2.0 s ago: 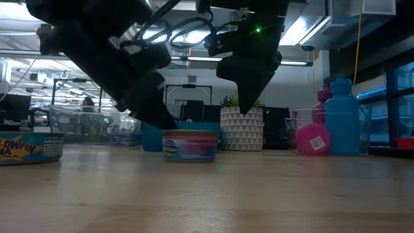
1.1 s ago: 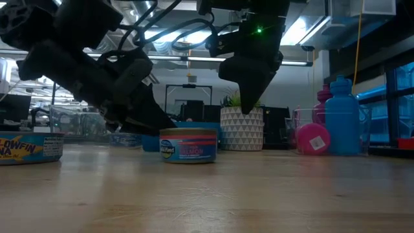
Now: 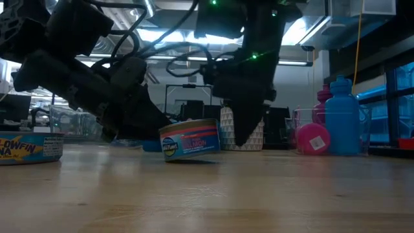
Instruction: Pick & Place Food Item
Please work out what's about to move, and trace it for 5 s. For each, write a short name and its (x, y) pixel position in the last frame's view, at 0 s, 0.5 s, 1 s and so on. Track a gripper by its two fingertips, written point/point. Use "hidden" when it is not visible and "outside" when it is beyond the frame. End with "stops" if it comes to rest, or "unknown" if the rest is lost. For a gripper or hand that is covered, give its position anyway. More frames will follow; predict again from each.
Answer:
blue and pink salmon can: (190, 140) (188, 139) (183, 137) (163, 134) (154, 132) (159, 132) (157, 132) stops
teal yellowfin tuna can: (19, 148) (19, 148) (19, 148) (19, 148) (16, 148) (8, 148) (3, 148) stops
robot's left gripper: (136, 183)/(141, 183) (136, 183)/(141, 183) (136, 182)/(141, 182) (113, 193)/(116, 197) (115, 189)/(115, 194) (123, 145)/(122, 151) (139, 82)/(136, 86) (98, 23)/(87, 18) (78, 31)/(66, 27) (74, 35)/(62, 31) (74, 33)/(62, 28)
robot's right gripper: (240, 146)/(244, 142) (218, 143)/(221, 143) (208, 137)/(211, 136) (172, 111)/(177, 112) (189, 95)/(193, 96) (207, 94)/(210, 94) (226, 98)/(222, 97) (192, 52)/(187, 50) (187, 72)/(177, 58) (194, 67)/(178, 62) (187, 79)/(169, 77)

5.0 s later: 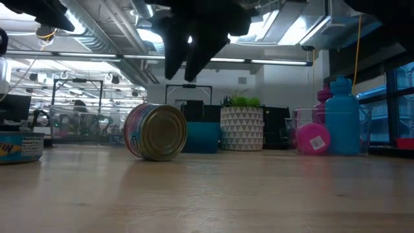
blue and pink salmon can: (155, 132) (155, 132) (155, 132) (155, 132) (157, 130) (154, 114) (142, 77) (131, 41) (139, 20) (136, 10) (134, 6)
robot's left gripper: (74, 33)/(62, 28) (74, 34)/(63, 29) (75, 34)/(64, 29) (75, 34)/(64, 29) (75, 34)/(63, 30) (74, 34)/(63, 30) (75, 34)/(63, 30) (89, 24)/(87, 22) (92, 23)/(87, 21) (100, 26)/(101, 24) (122, 21)/(123, 12)
robot's right gripper: (187, 79)/(169, 77) (173, 88)/(155, 84) (169, 103)/(151, 98) (163, 119)/(145, 111) (159, 126)/(147, 120) (159, 104)/(151, 97) (135, 48)/(138, 44) (133, 36)/(138, 36) (143, 8)/(147, 13) outside/(141, 5) outside

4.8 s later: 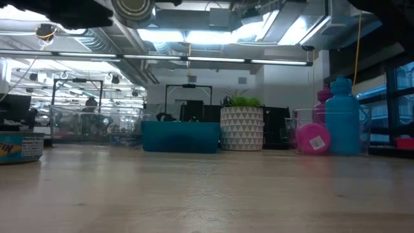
blue and pink salmon can: (134, 7) (133, 5) (133, 5) (132, 4) (126, 41) (128, 66) (137, 66) (140, 73) (132, 89) (127, 104) (132, 113)
robot's left gripper: (113, 27)/(114, 22) (134, 18)/(131, 5) (141, 18)/(141, 13) (140, 14)/(141, 8) (129, 49)/(135, 50) (115, 95)/(118, 103) (130, 93)/(130, 102) (126, 67)/(123, 72) (115, 83)/(105, 87) (123, 104)/(115, 110) (128, 117)/(121, 122)
robot's right gripper: outside/(138, 0) outside outside outside/(138, 0) (169, 11)/(175, 18) (189, 29)/(193, 40) (190, 16)/(191, 34) (210, 6)/(204, 31) outside/(216, 25) outside/(226, 19) outside/(226, 19)

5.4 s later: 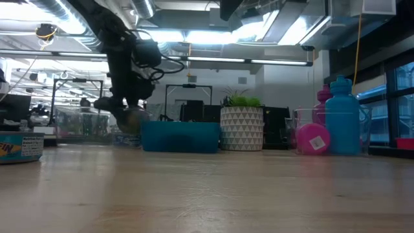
blue and pink salmon can: (133, 120) (129, 123) (125, 126) stops
teal yellowfin tuna can: (3, 148) (3, 148) (3, 148) (3, 148) (6, 148) (22, 147) (37, 146) (50, 146) (52, 146) (63, 146) (182, 148)
robot's left gripper: (132, 118)/(122, 126) (117, 121)/(106, 128) (136, 88)/(131, 95) (96, 42)/(86, 27) (21, 99)/outside outside (56, 108)/(26, 126) (38, 87)/(33, 97) (17, 97)/(18, 106) (32, 147)/(24, 159) (128, 147)/(125, 155)
robot's right gripper: outside/(225, 19) outside/(225, 19) outside/(225, 20) outside/(235, 20) outside/(237, 12) outside/(234, 12) outside/(217, 15) (157, 75)/(160, 90) (161, 74)/(164, 94) (196, 21)/(187, 55) (237, 34)/(228, 52)

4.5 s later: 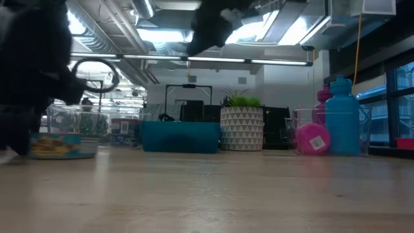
teal yellowfin tuna can: (63, 146) (182, 148) (301, 151) (349, 151) (348, 151) (333, 146) (305, 151) (292, 153) (280, 153) (264, 153) (255, 153)
robot's left gripper: (32, 147)/(24, 159) (128, 147)/(125, 155) (167, 97)/(168, 106) (155, 12)/(156, 13) (151, 22)/(152, 24) (150, 22)/(151, 24) (149, 24)/(149, 27) (149, 27)/(149, 29) (168, 73)/(167, 76) (219, 100)/(220, 106) (231, 114)/(235, 119)
robot's right gripper: (196, 21)/(187, 55) (237, 34)/(228, 52) (293, 93)/(297, 77) (366, 129)/(377, 113) (350, 147)/(363, 135) (312, 146)/(328, 146) (263, 112)/(278, 125) (296, 132)/(315, 136) (264, 121)/(281, 139) (305, 144)/(319, 147) (310, 146)/(326, 146)

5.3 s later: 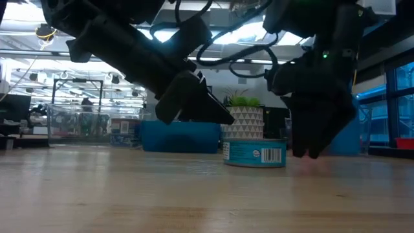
teal yellowfin tuna can: (255, 153) (237, 152) (216, 151) (203, 150) (203, 150) (199, 149) (194, 147) (206, 146) (217, 145) (225, 146) (227, 149)
robot's left gripper: (230, 115)/(234, 121) (228, 136)/(232, 142) (224, 138)/(228, 143) (200, 104)/(201, 110) (174, 139)/(172, 143) (172, 154)/(169, 157) (172, 154)/(169, 159) (172, 155)/(168, 160) (172, 155)/(169, 160) (190, 145)/(185, 148) (191, 143)/(188, 147)
robot's right gripper: (298, 157)/(314, 158) (270, 153)/(288, 158) (247, 142)/(264, 149) (247, 142)/(264, 149) (238, 137)/(255, 147) (232, 154)/(248, 161) (199, 143)/(214, 149) (201, 132)/(213, 136) (190, 104)/(199, 109) (178, 84)/(188, 90) (253, 118)/(257, 108)

